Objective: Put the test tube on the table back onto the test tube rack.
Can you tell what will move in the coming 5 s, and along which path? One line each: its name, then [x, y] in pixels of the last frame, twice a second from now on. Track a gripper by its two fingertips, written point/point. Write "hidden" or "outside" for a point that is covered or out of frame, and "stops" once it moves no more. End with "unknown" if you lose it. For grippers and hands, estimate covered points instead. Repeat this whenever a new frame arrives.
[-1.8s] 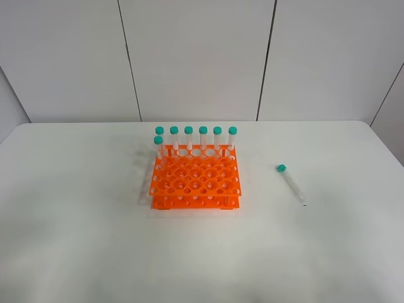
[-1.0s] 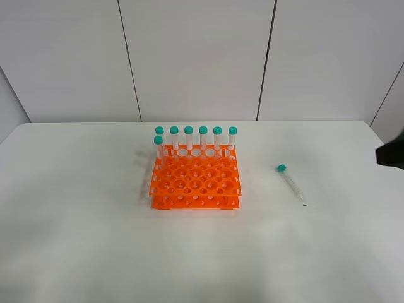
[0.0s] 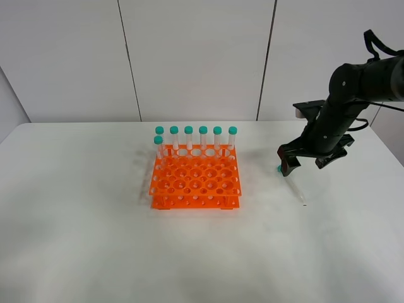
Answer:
clear test tube with teal cap: [291, 182] [291, 182] [291, 182] [291, 182] [292, 181] [305, 151] [328, 140] [320, 153] [264, 181] [215, 184] [200, 173]
right gripper: [285, 175]/[319, 168] [277, 185]/[311, 178] [276, 193]/[309, 187] [283, 193]/[304, 188] [290, 192]/[299, 189] [304, 163]/[313, 160] [326, 152]/[328, 143] [318, 167]/[315, 156] [266, 197]/[263, 190] [219, 201]/[216, 194] [205, 190]/[202, 183]

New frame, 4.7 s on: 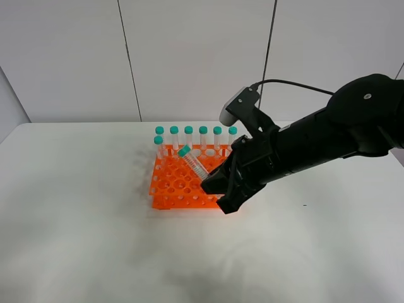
clear test tube with teal cap: [201, 174] [200, 173] [199, 172] [198, 171] [196, 172] [194, 174] [193, 175] [192, 175] stops
left gripper: outside outside [7, 140]/[0, 161] [91, 117]/[82, 138] [152, 119]/[138, 136] [174, 127]/[156, 142] [181, 131]/[161, 146] [183, 137]/[163, 151] [182, 141]/[163, 156] [183, 141]/[166, 156] [182, 144]/[170, 154]
right gripper: [206, 191]/[203, 184] [204, 190]/[201, 183] [202, 189]/[199, 182] [200, 188]/[197, 181] [197, 189]/[195, 182] [196, 191]/[193, 184] [195, 192]/[192, 185] [194, 193]/[191, 185] [193, 193]/[190, 185] stops

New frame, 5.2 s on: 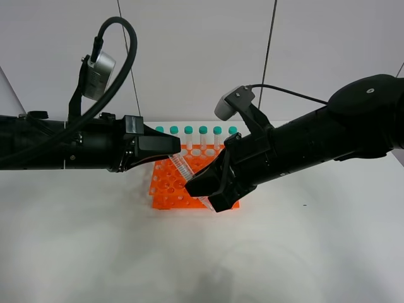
clear test tube with teal cap: [189, 177] [189, 177] [188, 176] [187, 175] [187, 175] [188, 175] [189, 176] [190, 177] [192, 179] [183, 171] [167, 158]
left gripper: [180, 145]/[172, 151] [179, 145]/[171, 151] [179, 145]/[171, 151] [179, 145]/[171, 151] [178, 145]/[171, 151] [179, 145]/[171, 151] [180, 145]/[172, 151] [181, 146]/[173, 152] [182, 147]/[174, 153] [175, 140]/[167, 143] [163, 129]/[155, 129]
right gripper: [190, 193]/[187, 185] [181, 197]/[197, 181] [174, 190]/[198, 173] [234, 161]/[270, 149] [291, 154]/[334, 147] [328, 196]/[364, 194] [364, 238]/[394, 241] outside outside outside outside

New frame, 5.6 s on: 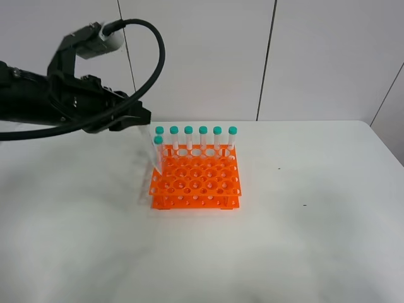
clear test tube with teal cap: [150, 144] [148, 114] [175, 141] [178, 142] [175, 137] [171, 132] [172, 138] [174, 147] [175, 154] [176, 158] [177, 160]
left gripper: [149, 117]/[142, 112] [150, 101]/[146, 91] [183, 137]/[178, 120] [191, 134]/[184, 121] [190, 126]/[181, 116] [185, 119]/[176, 110] [186, 124]/[177, 115] [190, 135]/[180, 125] [190, 143]/[181, 131] [191, 148]/[182, 137] [192, 151]/[182, 140]

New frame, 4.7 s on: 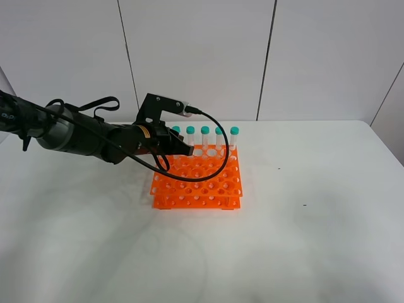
left gripper: [192, 150]/[182, 140] [192, 150]/[182, 139] [186, 132]/[175, 119] [180, 114]/[168, 100] [148, 150]/[142, 130] [78, 158]/[46, 154] [52, 175]/[13, 173] [40, 185]/[0, 184] outside outside outside

